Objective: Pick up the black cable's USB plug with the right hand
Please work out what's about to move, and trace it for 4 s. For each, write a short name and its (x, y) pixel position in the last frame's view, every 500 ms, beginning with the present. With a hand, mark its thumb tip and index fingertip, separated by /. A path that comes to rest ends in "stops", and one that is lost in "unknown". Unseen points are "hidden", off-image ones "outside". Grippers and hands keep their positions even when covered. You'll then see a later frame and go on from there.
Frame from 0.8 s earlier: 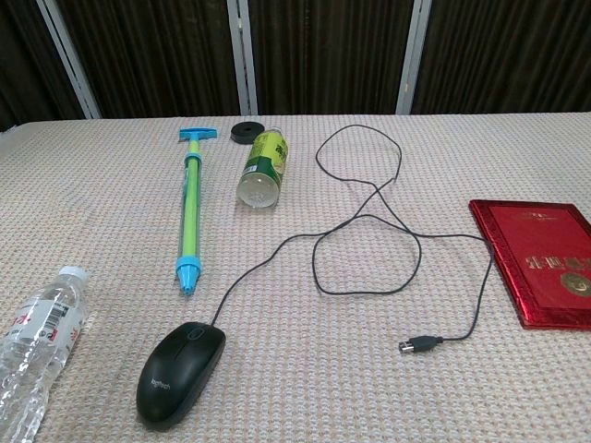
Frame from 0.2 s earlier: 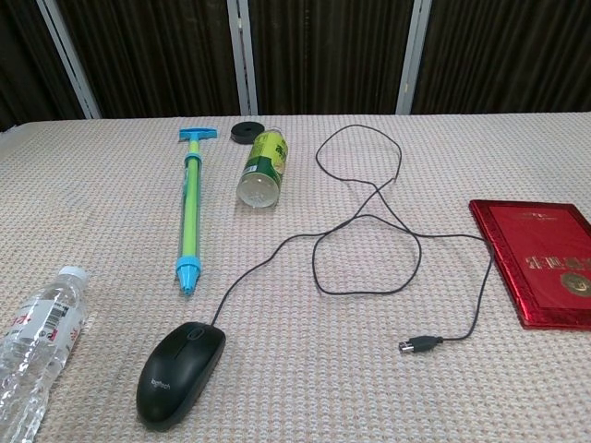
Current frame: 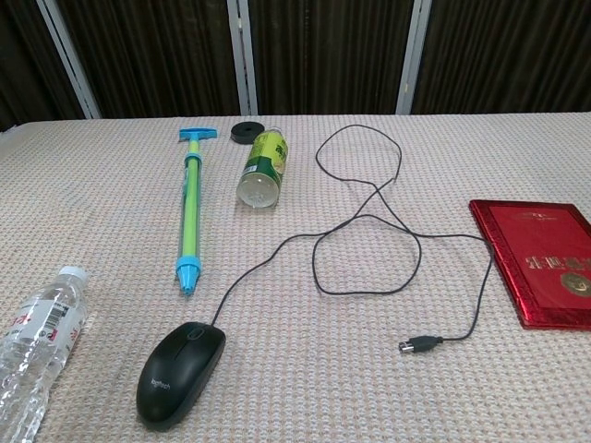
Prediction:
black USB plug: (421, 344) (421, 344) (421, 344) (421, 344) (421, 344) (421, 344) (422, 344) (411, 277) (443, 174)
right robot hand: outside outside (497, 321)/(477, 269) (475, 338)/(461, 293) (446, 356)/(436, 318) (428, 359)/(423, 327) (422, 354)/(421, 334) (409, 285)/(412, 273) (438, 185)/(447, 174)

